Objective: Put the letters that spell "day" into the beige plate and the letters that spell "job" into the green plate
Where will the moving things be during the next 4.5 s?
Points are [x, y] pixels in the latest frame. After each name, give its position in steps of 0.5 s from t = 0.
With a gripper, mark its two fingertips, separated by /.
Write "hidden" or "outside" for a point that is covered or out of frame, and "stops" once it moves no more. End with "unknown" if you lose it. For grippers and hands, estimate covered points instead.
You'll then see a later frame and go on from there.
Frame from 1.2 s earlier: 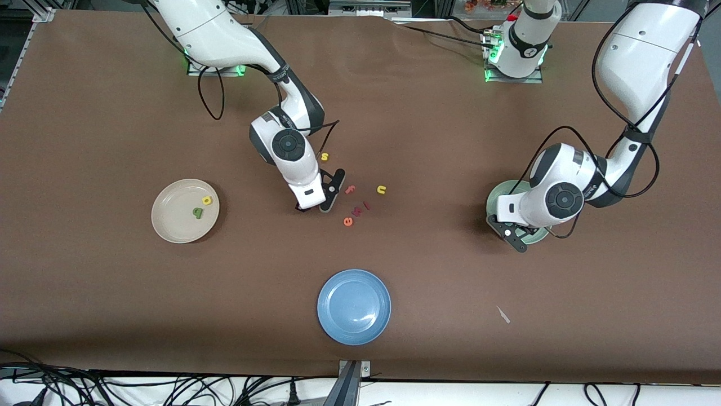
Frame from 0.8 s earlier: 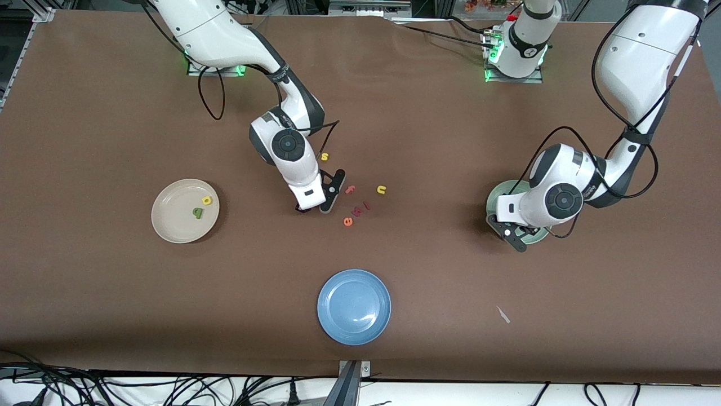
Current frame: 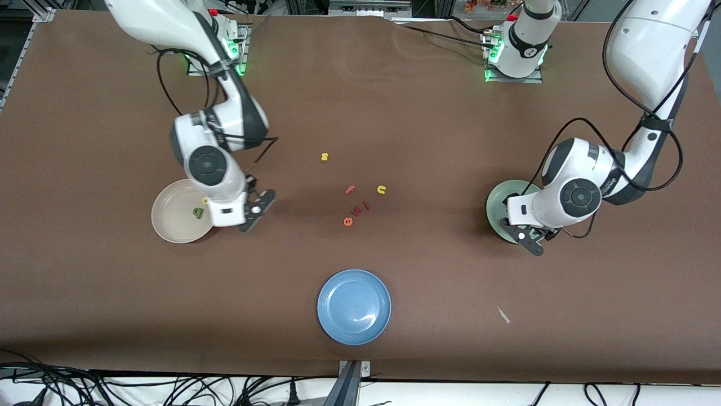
robot's left gripper: [509, 209]/[534, 229] [522, 199]/[552, 218] [544, 185]/[578, 203] [557, 167]/[596, 185] [565, 160]/[605, 176] [581, 156]/[624, 156] [583, 148]/[626, 146] [584, 147]/[627, 146] [594, 145]/[639, 143] [594, 143]/[640, 145]
robot's right gripper: [236, 208]/[242, 201] [186, 203]/[193, 198] [178, 207]/[200, 196] [175, 206]/[205, 194] [183, 201]/[216, 193] [123, 182]/[164, 174] [84, 148]/[128, 143] [55, 127]/[100, 124] [61, 131]/[106, 128] [66, 132]/[110, 129]

